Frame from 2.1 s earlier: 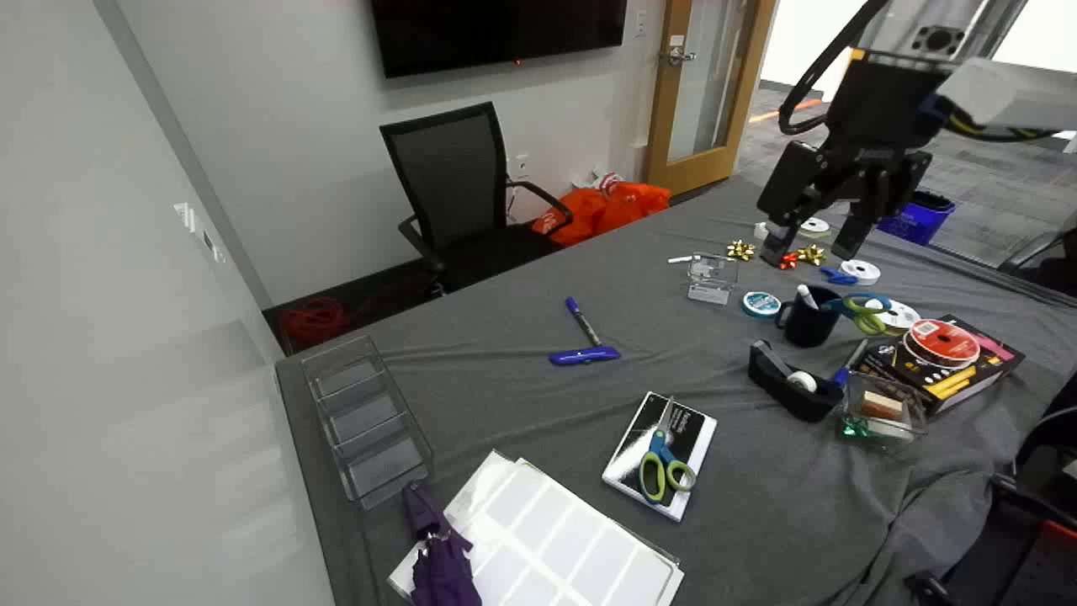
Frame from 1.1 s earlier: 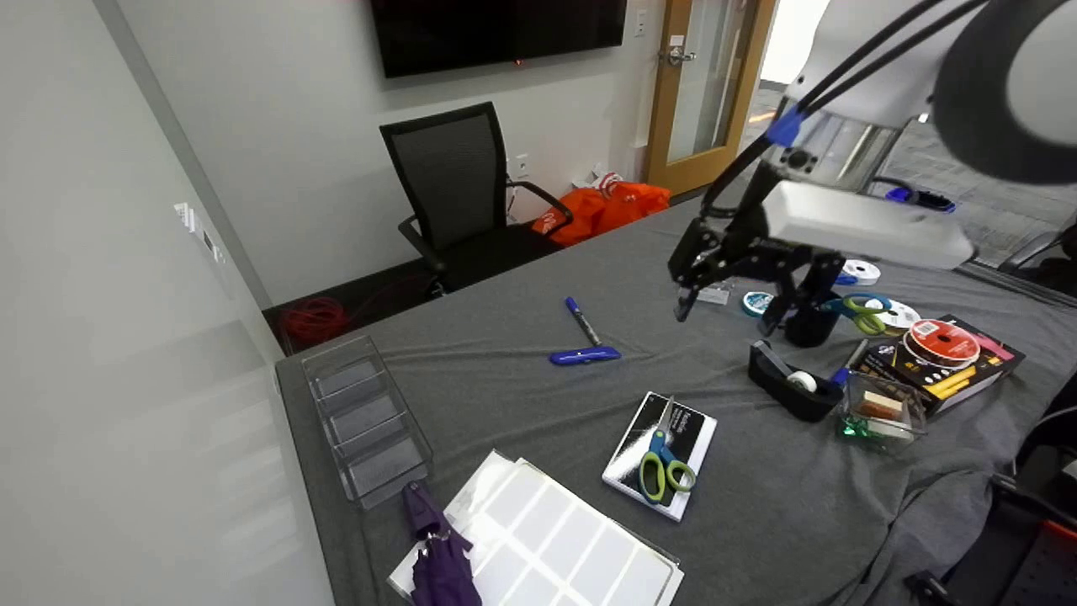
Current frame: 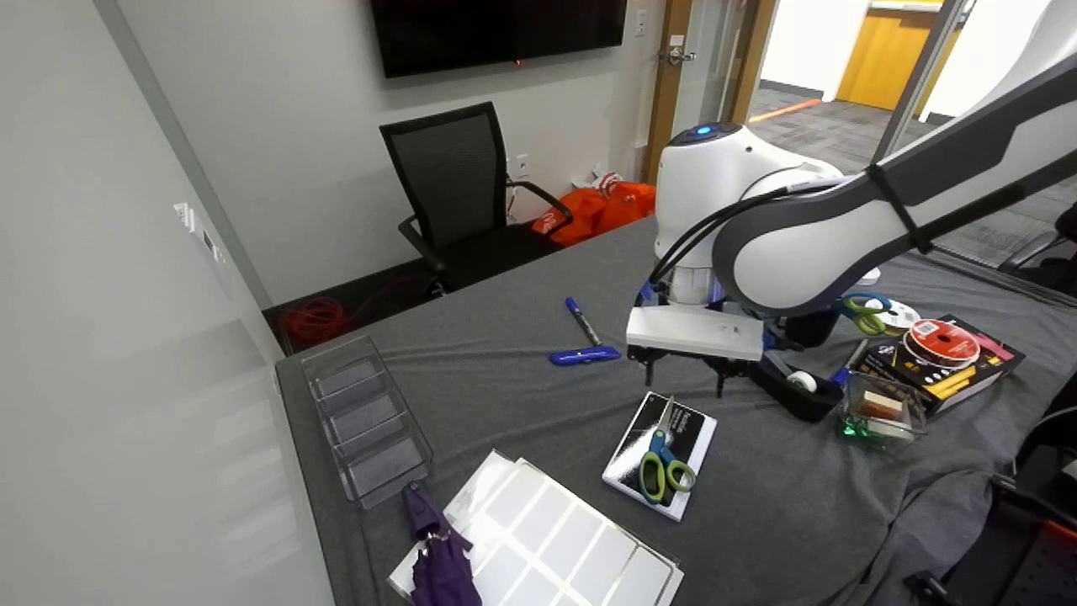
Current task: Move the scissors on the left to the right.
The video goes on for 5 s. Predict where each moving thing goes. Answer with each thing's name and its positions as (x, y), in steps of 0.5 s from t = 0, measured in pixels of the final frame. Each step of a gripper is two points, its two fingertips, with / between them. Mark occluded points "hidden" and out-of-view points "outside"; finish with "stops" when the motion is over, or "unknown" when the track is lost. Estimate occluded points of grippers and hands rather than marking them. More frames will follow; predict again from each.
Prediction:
gripper: (714, 389)/(651, 379) (702, 389)/(640, 377) (691, 404)/(634, 393) (695, 431)/(639, 422) (694, 442)/(639, 432) (678, 448)/(639, 440) (661, 443)/(644, 439) (660, 441)/(643, 436) (650, 408)/(633, 402) (665, 414)/(637, 406) (685, 427)/(632, 419)

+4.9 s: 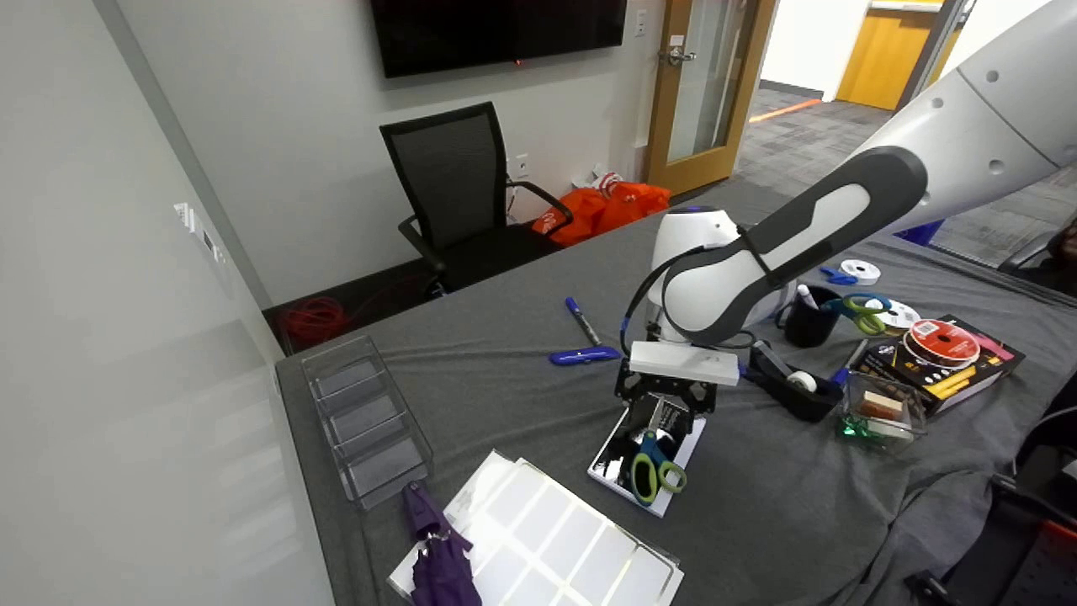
scissors with green and blue handles: (655, 461) (655, 461) (655, 461) (658, 461) (657, 461) (648, 456) (637, 412) (629, 366) (624, 340) (619, 313) (616, 289)
gripper: (684, 427)/(633, 418) (682, 434)/(631, 430) (662, 434)/(636, 431) (652, 433)/(642, 432) (653, 433)/(642, 432) (651, 433)/(640, 431) (636, 396)/(626, 393) (640, 347)/(630, 343) (640, 348)/(630, 343) (634, 305)/(626, 300) (631, 268)/(624, 263)

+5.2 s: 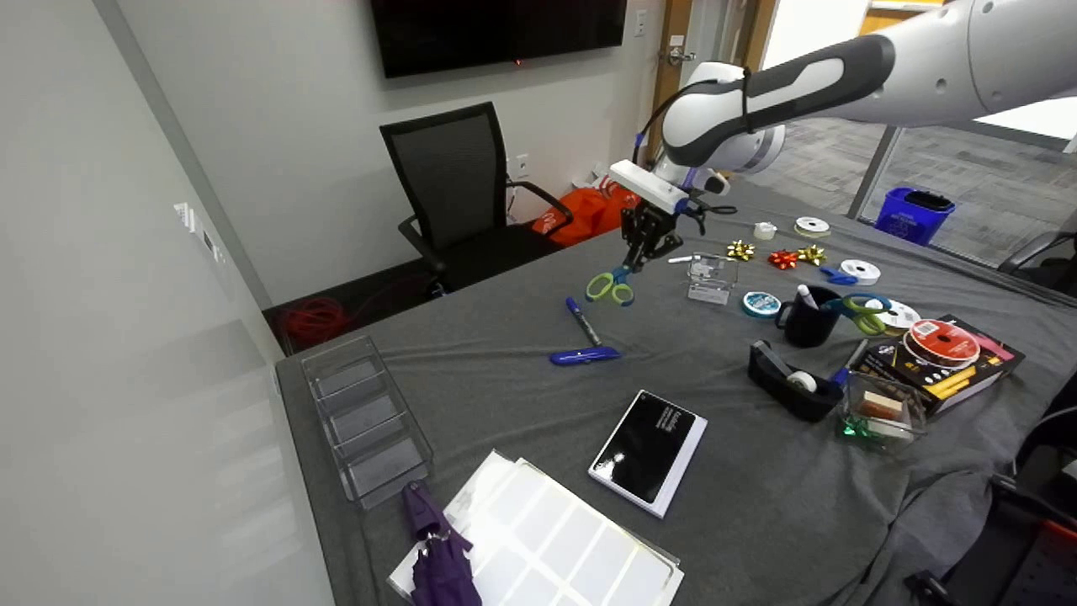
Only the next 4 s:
scissors with green and blue handles: (616, 279) (636, 296) (647, 299) (670, 305) (682, 315) (684, 329) (685, 345) stops
gripper: (636, 270)/(630, 265) (651, 287)/(644, 283) (653, 288)/(646, 284) (684, 291)/(677, 287) (691, 304)/(684, 301) (692, 315)/(685, 311) (695, 331)/(685, 327) (704, 329)/(675, 317) (704, 315)/(666, 298)

